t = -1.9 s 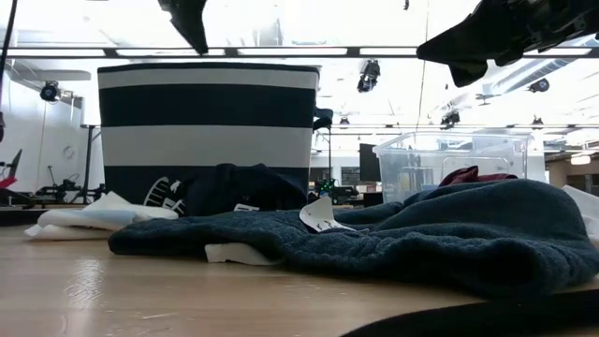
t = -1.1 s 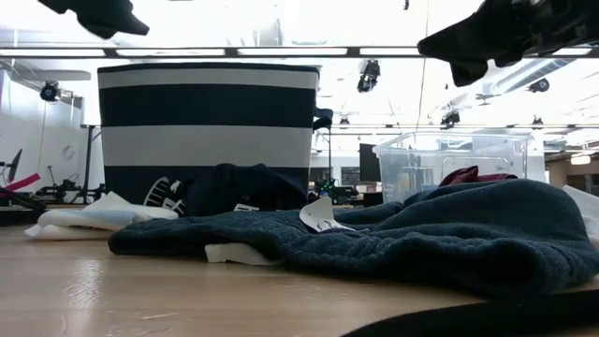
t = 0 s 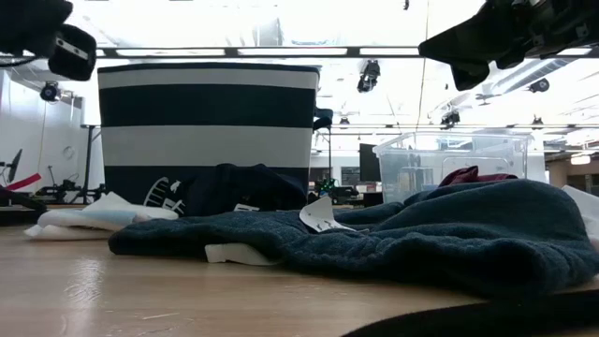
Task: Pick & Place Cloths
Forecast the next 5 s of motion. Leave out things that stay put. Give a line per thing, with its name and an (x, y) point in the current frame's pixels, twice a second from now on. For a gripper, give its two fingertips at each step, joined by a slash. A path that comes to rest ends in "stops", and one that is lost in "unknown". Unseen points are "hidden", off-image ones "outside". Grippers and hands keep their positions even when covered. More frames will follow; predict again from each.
grey-blue waste bin: hidden hidden hidden hidden hidden hidden hidden (10, 59) (14, 68) (17, 75) (17, 75)
robot's left gripper: (69, 18)/(67, 17) (80, 53)/(79, 53) (115, 56)/(115, 56) (121, 66)/(120, 66) (123, 68)/(120, 66) (125, 49)/(122, 48) stops
robot's right gripper: (419, 50)/(419, 50) (416, 53)/(416, 53) (408, 62)/(408, 62) (409, 66)/(409, 66) (409, 66)/(409, 66) (409, 65)/(409, 65) (408, 64)/(408, 64) (409, 65)/(409, 65) (410, 82)/(408, 86) (359, 153)/(353, 154) (348, 241)/(342, 223)

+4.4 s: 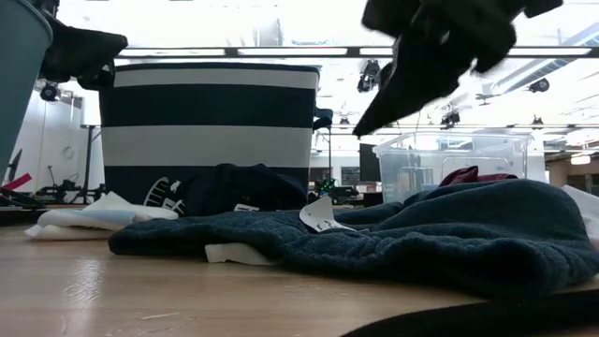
dark blue garment: (365, 239) (371, 233) (377, 227) (384, 221) (374, 135) (380, 72) (397, 54) (416, 75) (436, 116) (443, 132) (435, 121)
robot's right gripper: (359, 133)/(354, 138) (350, 237)/(343, 219) (340, 238)/(339, 235) (359, 178)/(359, 178) (366, 73)/(366, 73) (384, 16)/(384, 16) outside (413, 33)/(413, 33) (431, 86)/(432, 86) (430, 99)/(438, 92) (414, 82)/(430, 73)

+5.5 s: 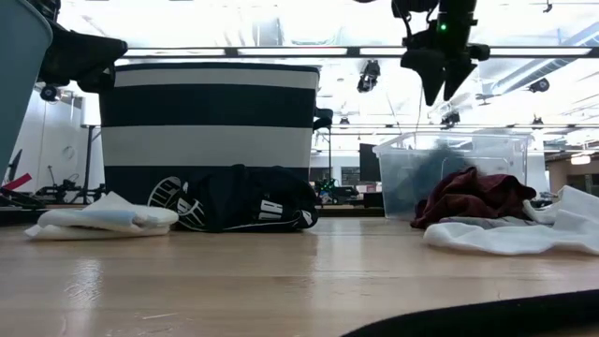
dark blue garment: (438, 181) (442, 193) stops
black Puma underwear: (232, 198) (232, 198) (232, 198) (232, 198) (232, 198) (250, 202) (306, 200) (347, 173) (376, 137) (406, 103) (437, 70)
robot's left gripper: (125, 55)/(122, 53) (125, 55)/(122, 53) (125, 55)/(122, 53) (125, 59)/(122, 58) (126, 61)/(123, 60) (125, 62)/(122, 61) (125, 63)/(122, 62) (125, 65)/(122, 64) stops
robot's right gripper: (428, 106)/(444, 102) (397, 91)/(409, 94) (336, 57)/(343, 70) (278, 126)/(290, 127) (204, 160)/(220, 154) (223, 225)/(234, 219) (284, 227)/(285, 227) (318, 148)/(319, 147) (368, 41)/(368, 42) outside outside

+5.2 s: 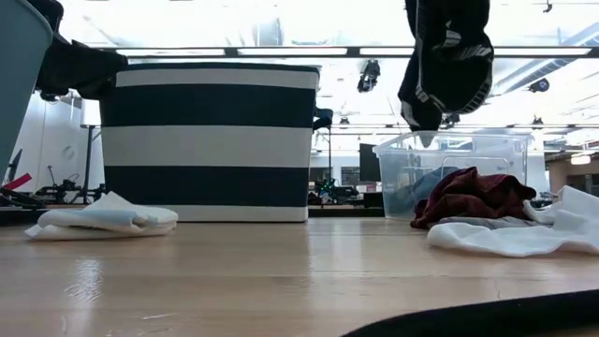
black Puma underwear: (449, 56) (450, 76) (441, 109) (441, 131) (435, 154) (434, 163) stops
maroon cloth: (472, 199) (472, 199) (472, 199) (472, 199) (472, 199) (472, 199) (472, 199) (471, 201) (462, 198) (450, 188) (416, 149)
robot's right gripper: (429, 1)/(430, 0) (418, 30)/(419, 29) (413, 57)/(414, 56) (421, 80)/(425, 76) (433, 94)/(446, 92) (432, 98)/(442, 105) (463, 135)/(473, 143) (466, 180)/(481, 186) (463, 231)/(472, 227) (442, 188)/(443, 189) (416, 107)/(416, 108)

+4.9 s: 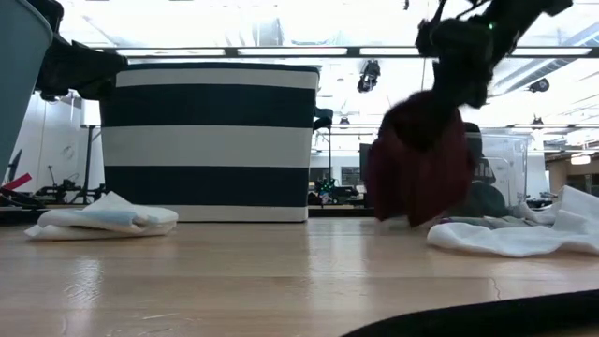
maroon cloth: (419, 161) (415, 100) (426, 81) (443, 90) (453, 122) (454, 136) (457, 128) stops
robot's right gripper: (418, 122)/(418, 123) (419, 56)/(419, 56) (432, 38)/(433, 38) (450, 60)/(451, 59) (444, 112)/(445, 112) (445, 136)/(446, 135) (446, 116)/(454, 111) (434, 105)/(454, 98) (392, 73)/(406, 83) (377, 86)/(383, 94) (366, 87)/(366, 87)

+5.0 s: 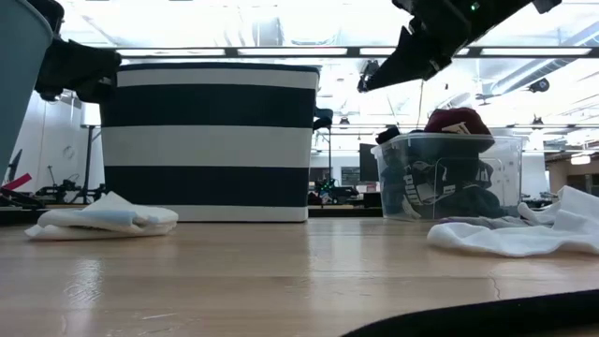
folded white diaper: (103, 220) (103, 220) (103, 220) (103, 220) (103, 220) (107, 220) (115, 220) (134, 144) (68, 44) hidden hidden
robot's left gripper: (119, 68)/(116, 67) (119, 33)/(116, 31) outside (162, 76)/(162, 73) (154, 134)/(156, 129) (130, 202)/(125, 205) (140, 219)/(139, 220) (146, 125)/(146, 125) outside outside outside
robot's right gripper: (366, 87)/(366, 87) (364, 88)/(364, 88) (367, 95)/(367, 95) (393, 90)/(393, 90) (417, 72)/(417, 72) (412, 95)/(412, 95) (407, 103)/(407, 103) (401, 118)/(401, 118) stops

